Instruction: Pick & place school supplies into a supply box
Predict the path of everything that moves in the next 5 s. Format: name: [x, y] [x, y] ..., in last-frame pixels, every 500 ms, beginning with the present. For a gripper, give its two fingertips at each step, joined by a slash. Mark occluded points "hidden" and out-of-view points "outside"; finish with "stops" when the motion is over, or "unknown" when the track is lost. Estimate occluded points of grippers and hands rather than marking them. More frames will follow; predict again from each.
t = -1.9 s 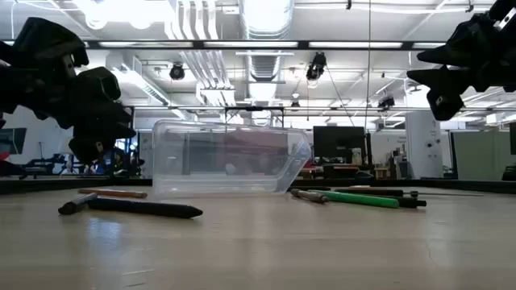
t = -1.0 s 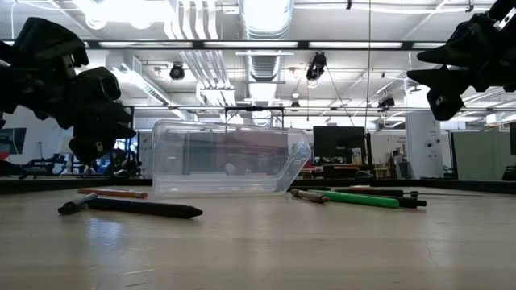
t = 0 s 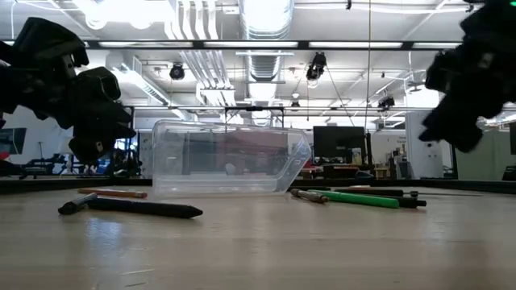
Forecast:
robot's left gripper: [132, 136]/[130, 124] [132, 136]/[130, 124] [132, 136]/[130, 124] [132, 136]/[130, 124] [132, 136]/[130, 124] [132, 136]/[130, 124] [132, 136]/[130, 124] [134, 133]/[132, 120] [147, 114]/[149, 100] [155, 84]/[155, 69] [160, 111]/[162, 101]
robot's right gripper: [421, 126]/[419, 138] [373, 156]/[377, 158] [355, 207]/[359, 202] [348, 191]/[350, 190] [273, 90]/[273, 90] [230, 114]/[230, 114] [252, 98]/[252, 98] [313, 97]/[314, 97] [391, 160]/[392, 161] [348, 130]/[354, 134] [341, 127]/[347, 131]

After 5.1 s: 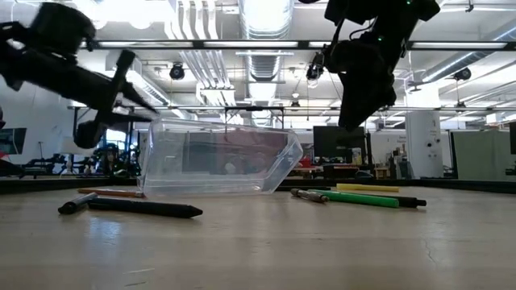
black click pen: [382, 200] [382, 200] [382, 200] [382, 200] [382, 200] [383, 198] [386, 179] [329, 101] [249, 96] [232, 119] [222, 156]
robot's left gripper: [156, 121]/[159, 117] [167, 142]/[167, 142] [197, 119]/[197, 119] [199, 89]/[199, 89] [196, 90]/[196, 90] [192, 88]/[192, 88] [188, 87]/[188, 87] [183, 80]/[183, 80] [169, 55]/[169, 55] [156, 51]/[156, 51] [152, 56]/[152, 56]
robot's right gripper: [341, 127]/[347, 132] [343, 128]/[346, 131] [357, 135]/[358, 139] [372, 170]/[373, 173] [368, 185]/[375, 188] [371, 216]/[378, 214] [398, 201]/[399, 200] [319, 91]/[319, 91] [240, 99]/[240, 99] [236, 140]/[236, 141] [247, 141]/[244, 143]

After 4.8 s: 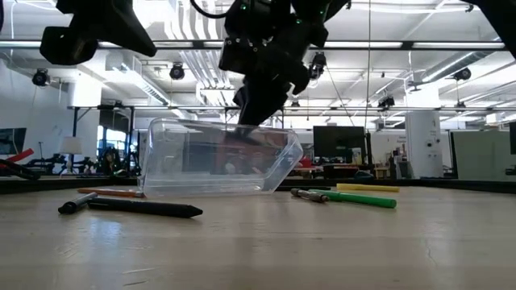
black click pen: [223, 133] [222, 191] stops
dark green pen: [301, 188] [301, 188] [301, 188] [301, 188] [301, 188] [296, 183] [287, 183] [282, 189] stops
robot's left gripper: [154, 53]/[154, 53] [150, 63]/[150, 63] [148, 66]/[148, 66] [147, 71]/[147, 71] stops
robot's right gripper: [238, 138]/[237, 139] [248, 137]/[247, 141] [291, 141]/[292, 139] [302, 179]/[303, 175] [311, 198]/[311, 194] [315, 196]/[315, 195] [283, 128]/[283, 128] [293, 150]/[293, 150] [302, 188]/[306, 188] [282, 185]/[288, 184] [291, 201]/[294, 199]

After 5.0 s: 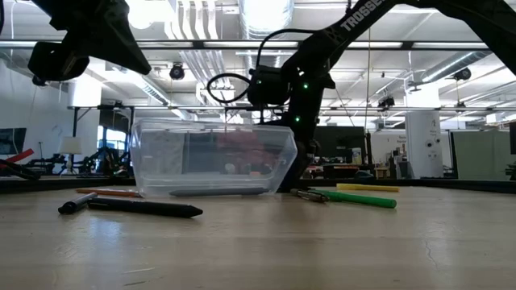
black click pen: [219, 192] [219, 192] [213, 192] [206, 192] stops
dark green pen: [285, 189] [290, 189] [263, 169] [236, 148] [217, 142] [204, 170] [202, 190] stops
robot's left gripper: [149, 71]/[149, 71] [149, 71]/[149, 71] [150, 70]/[150, 70] [152, 68]/[152, 68] [154, 66]/[154, 66] [151, 62]/[151, 62] [153, 60]/[153, 60] [156, 77]/[156, 77] [159, 55]/[159, 55] [156, 44]/[156, 44] [158, 50]/[158, 50]
robot's right gripper: [291, 201]/[294, 199] [298, 197]/[299, 197] [283, 144]/[283, 144] [236, 132]/[236, 133] [219, 151]/[219, 151] [225, 152]/[224, 156] [245, 139]/[249, 141] [228, 120]/[237, 123] [225, 138]/[235, 141] [227, 171]/[238, 171] [218, 168]/[230, 170]

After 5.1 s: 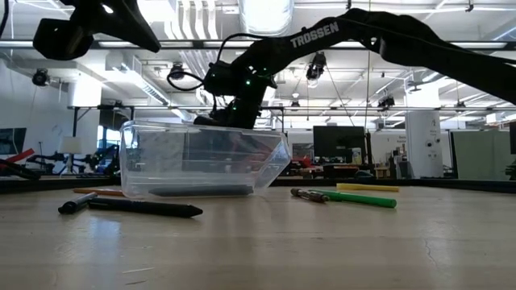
clear plastic supply box: [202, 160] [202, 160] [202, 160] [202, 160] [202, 160] [202, 160] [202, 160] [202, 160] [202, 160] [205, 160] [213, 160]
yellow marker: [368, 188] [368, 188] [368, 188] [368, 188] [368, 188] [366, 188] [339, 168] [274, 117] [240, 131] [218, 150] [212, 178]
robot's left gripper: [159, 49]/[159, 49] [157, 52]/[157, 52] [153, 63]/[153, 63] [154, 62]/[154, 62] [158, 56]/[158, 56] [159, 55]/[159, 55] [158, 58]/[158, 58] [157, 59]/[157, 59] outside outside outside
robot's right gripper: [218, 169]/[229, 171] [242, 147]/[250, 149] [300, 142]/[307, 143] [357, 174]/[366, 170] [363, 187]/[373, 182] [362, 195]/[365, 194] [333, 169]/[334, 170] [268, 115]/[268, 116] [211, 111]/[212, 113] [220, 135]/[219, 140] [280, 123]/[277, 130]

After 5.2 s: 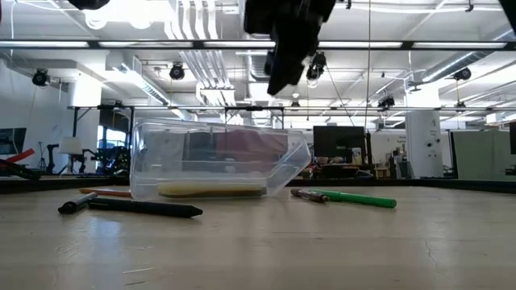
gray pen with black cap: [78, 203] [78, 203] [78, 203] [78, 203] [78, 203] [78, 203] [78, 203] [78, 203] [73, 201] [69, 161] [87, 69]
robot's left gripper: outside outside [176, 5]/[176, 5] [167, 31]/[167, 31] [98, 123]/[98, 123] [70, 181]/[75, 180] [43, 182]/[79, 175] [75, 198]/[104, 195] [63, 211]/[72, 210] [77, 169]/[79, 169] [182, 68]/[183, 68]
robot's right gripper: [274, 86]/[272, 94] [448, 150]/[440, 152] outside outside outside outside [514, 192]/outside [507, 189]/[505, 179] [497, 187]/[488, 175] [456, 166]/[452, 152] [403, 147]/[406, 135]

